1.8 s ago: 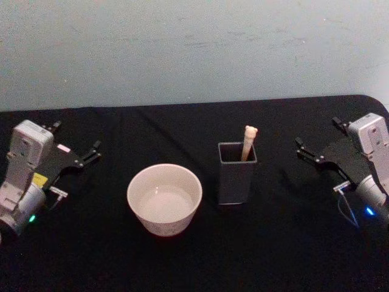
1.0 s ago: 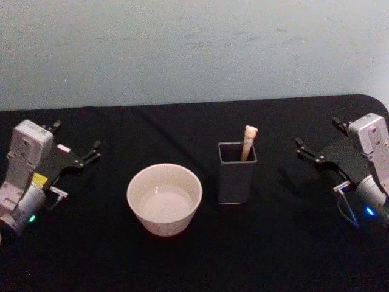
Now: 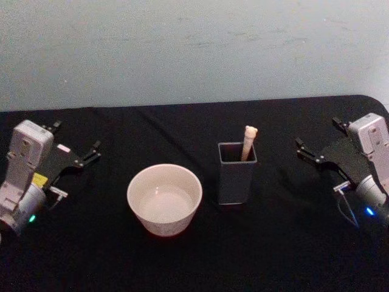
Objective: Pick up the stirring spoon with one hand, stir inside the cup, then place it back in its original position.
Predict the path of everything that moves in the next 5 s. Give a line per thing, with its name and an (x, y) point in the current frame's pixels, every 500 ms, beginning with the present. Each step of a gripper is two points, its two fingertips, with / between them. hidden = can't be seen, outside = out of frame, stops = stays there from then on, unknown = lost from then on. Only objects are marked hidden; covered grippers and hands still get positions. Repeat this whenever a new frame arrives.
metal spoon with cream bear handle: (243, 161) (243, 161) (243, 161) (243, 161) (243, 161) (243, 161) (243, 161) (243, 161) (243, 161) (243, 155) (244, 134)
robot's right gripper: (301, 141)/(335, 122) (300, 141)/(335, 122) (281, 139)/(312, 119) (257, 149)/(281, 126) (239, 150)/(260, 125) (234, 150)/(254, 125) (232, 148)/(252, 123) (233, 145)/(251, 125) (238, 140)/(246, 130) (241, 136)/(246, 131) (244, 109)/(249, 103)

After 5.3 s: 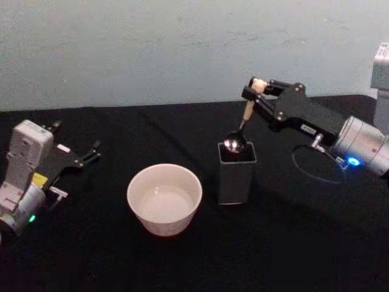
metal spoon with cream bear handle: (246, 116) (224, 112) (189, 124) (169, 148) (163, 165) (167, 173) (171, 177) (171, 187) (161, 181) (166, 180) (175, 180)
robot's right gripper: (248, 90)/(253, 83) (234, 70)/(239, 63) (187, 93)/(191, 85) (161, 125)/(164, 118) (155, 146)/(158, 138) (156, 155)/(159, 147) (168, 154)/(171, 146) (168, 166)/(171, 158) (150, 163)/(153, 155) (156, 150)/(160, 142) (171, 152)/(174, 145)

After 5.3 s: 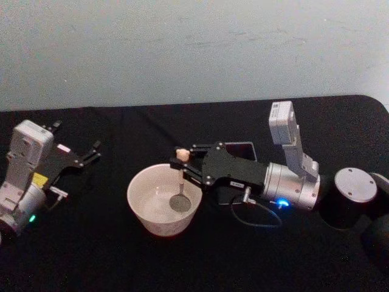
metal spoon with cream bear handle: (181, 181) (166, 185) (165, 178) (176, 174) (181, 181) (171, 188) (163, 182) (171, 173) (180, 179) (168, 192) (168, 183)
robot's right gripper: (174, 160)/(177, 152) (156, 173)/(159, 165) (156, 155)/(160, 147) (166, 151)/(169, 144) (179, 159)/(182, 152) (161, 173)/(164, 165) (151, 159)/(154, 151) (163, 152)/(166, 144) (174, 158)/(177, 150) (161, 177)/(164, 168) (151, 162)/(154, 154)

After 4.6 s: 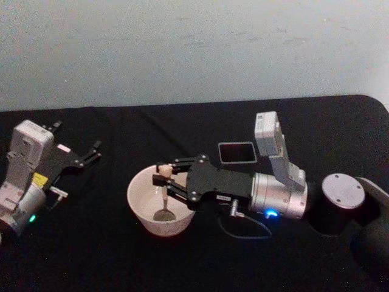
metal spoon with cream bear handle: (165, 195) (169, 180) (172, 164) (176, 148) (197, 122) (220, 114) (235, 122) (238, 140) (236, 157) (236, 162) (235, 162)
robot's right gripper: (157, 177)/(160, 169) (153, 158)/(157, 150) (163, 152)/(167, 145) (170, 128)/(174, 120) (190, 99)/(194, 91) (219, 91)/(224, 83) (234, 98)/(239, 91) (234, 117)/(239, 110) (232, 134)/(237, 128) (232, 141)/(237, 135) (231, 141)/(237, 133)

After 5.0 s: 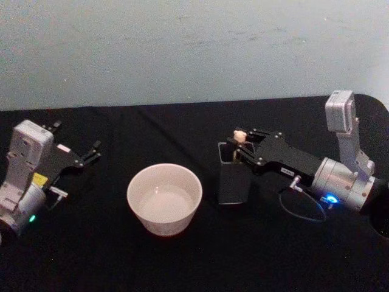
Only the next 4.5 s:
robot's right gripper: (231, 141)/(237, 133) (225, 146)/(241, 127) (223, 150)/(245, 124) (246, 98)/(276, 75) (269, 126)/(301, 112) (266, 136)/(298, 123) stops

